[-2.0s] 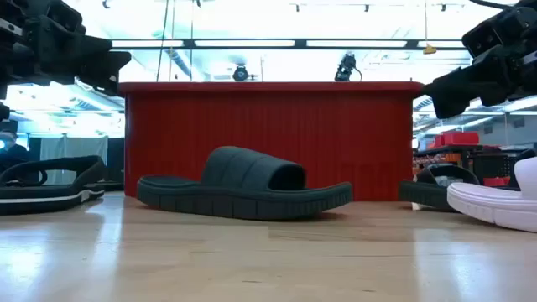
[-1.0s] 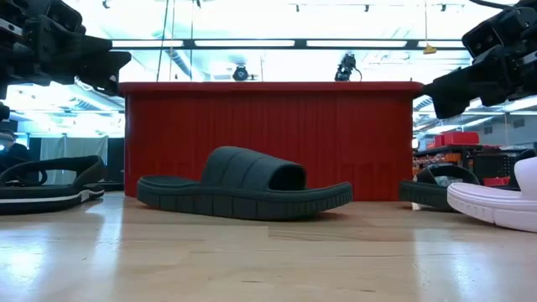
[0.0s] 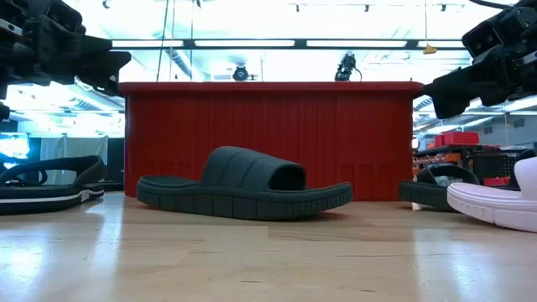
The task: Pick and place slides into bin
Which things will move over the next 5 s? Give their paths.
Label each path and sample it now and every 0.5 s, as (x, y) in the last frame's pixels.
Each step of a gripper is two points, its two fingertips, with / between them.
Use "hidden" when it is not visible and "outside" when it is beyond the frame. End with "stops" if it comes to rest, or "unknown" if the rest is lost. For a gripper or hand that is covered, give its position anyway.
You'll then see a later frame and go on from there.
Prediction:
robot's left gripper: (133, 63)/(117, 52) (133, 63)/(117, 52) (133, 63)/(117, 52) (133, 59)/(117, 43) (134, 57)/(118, 45) (138, 61)/(124, 49) (144, 57)/(133, 46) (146, 49)/(137, 37) stops
robot's right gripper: (432, 84)/(421, 91) (432, 84)/(421, 90) (432, 84)/(421, 90) (424, 15)/(415, 25) outside outside outside (349, 7)/(348, 20) (419, 54)/(424, 67) (460, 119)/(466, 118) (496, 149)/(504, 139)

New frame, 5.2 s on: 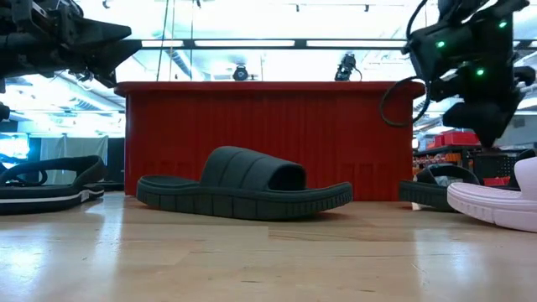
pale pink slide sandal: (503, 199) (503, 199) (503, 199) (503, 199) (503, 199) (503, 199) (503, 199) (503, 199) (503, 199) (503, 199) (516, 201)
robot's left gripper: (146, 50)/(137, 38) (146, 50)/(137, 39) (147, 65)/(138, 53) (147, 64)/(138, 52) (147, 66)/(138, 53) stops
robot's right gripper: (486, 148)/(496, 137) (482, 156)/(489, 147) (496, 166)/(500, 157) (471, 173)/(478, 168) (483, 179)/(480, 170) (482, 206)/(478, 193) (480, 208)/(479, 202) (478, 192)/(478, 192) (476, 162)/(476, 162) (463, 179)/(470, 173) (474, 201)/(484, 198)

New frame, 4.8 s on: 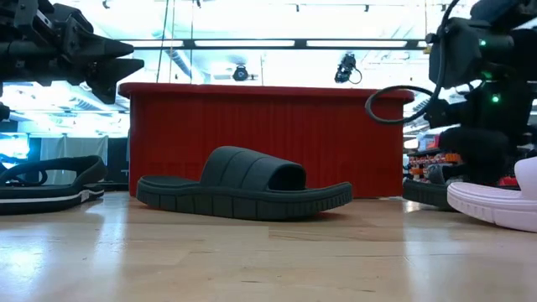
black flip-flop with white stripe: (473, 185) (472, 185) (470, 185) (470, 185) (471, 185) (472, 185) (472, 185) (472, 185) (471, 176) (468, 153) (432, 112)
black slide sandal: (482, 188) (478, 198) (478, 198) (478, 198) (478, 198) (478, 198) (478, 198) (478, 198) (477, 197) (476, 195) (473, 200)
pale pink slide sandal: (503, 199) (534, 204) (534, 204) (534, 204) (534, 204) (534, 204) (534, 204) (534, 204) (534, 204) hidden hidden
robot's left gripper: (147, 68)/(138, 55) (147, 73)/(138, 60) (147, 72)/(138, 59) (147, 71)/(138, 59) (147, 71)/(138, 59) (147, 72)/(138, 59) (147, 72)/(138, 59) (146, 78)/(138, 65) (146, 77)/(138, 65) (146, 77)/(138, 65) (146, 82)/(138, 69)
robot's right gripper: (478, 208)/(487, 203) (473, 196)/(482, 196) (451, 173)/(460, 174) (471, 172)/(483, 170) (465, 167)/(479, 165) (477, 182)/(495, 182) (481, 176)/(500, 176) (494, 174)/(509, 174) (491, 185)/(506, 185) (478, 185)/(479, 185) (438, 92)/(438, 92)

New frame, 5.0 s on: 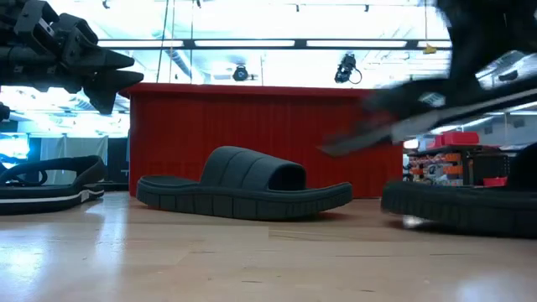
black flip-flop with white stripe: (432, 112) (378, 3) (358, 64) hidden hidden hidden hidden hidden hidden hidden hidden
robot's left gripper: (146, 82)/(138, 69) (146, 77)/(138, 63) (146, 75)/(138, 62) (146, 80)/(138, 67) (145, 83)/(138, 69) (145, 83)/(137, 68) (145, 82)/(137, 68) (143, 79)/(134, 64) (125, 67)/(113, 44) (126, 116)/(119, 95) outside
robot's right gripper: (438, 92)/(438, 92) outside (362, 52)/(362, 52) (331, 109)/(331, 109) (341, 139)/(342, 139) (334, 136)/(342, 135) (327, 100)/(334, 100) outside (309, 68)/(319, 75) (272, 117)/(282, 119) (273, 66)/(283, 71)

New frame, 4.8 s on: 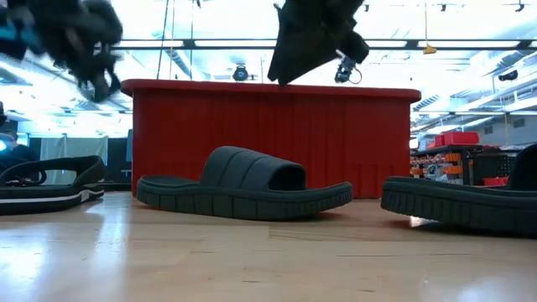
black flip-flop with white stripe: (49, 186) (49, 186) (49, 186) (49, 186) (50, 187) (51, 187) (50, 187) (50, 184) (68, 139) (94, 39) hidden
black slide sandal: (243, 187) (243, 187) (243, 187) (243, 187) (243, 187) (243, 187) (243, 187) (243, 187) (252, 179) (269, 164) (251, 185)
robot's left gripper: (126, 56)/(112, 30) outside (85, 125)/(71, 120) (89, 158)/(91, 168) (87, 161)/(100, 170) (83, 170)/(95, 177) (98, 166)/(112, 172) (90, 190)/(101, 195) (70, 145)/(70, 145) outside outside
robot's right gripper: (272, 78)/(281, 83) (276, 60)/(285, 65) (274, 64)/(282, 68) (271, 70)/(280, 74) (272, 70)/(280, 74) (272, 71)/(280, 74) (272, 71)/(280, 74) (272, 71)/(280, 74) (272, 70)/(280, 74) (344, 19)/(350, 36) outside

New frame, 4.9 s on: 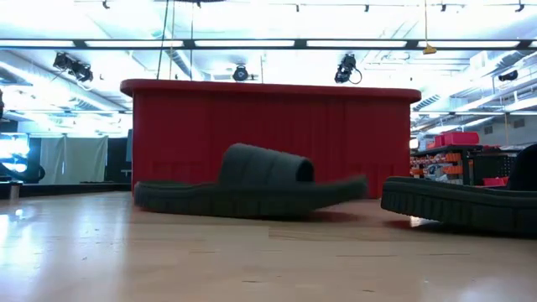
robot's left gripper: outside (290, 93)/(290, 93) (306, 139)/(306, 139) (318, 134)/(318, 134) (315, 146)/(315, 146) (322, 158)/(322, 159) (326, 154)/(327, 160) (331, 142)/(331, 153) (323, 107)/(320, 122) (300, 24)/(303, 38) outside

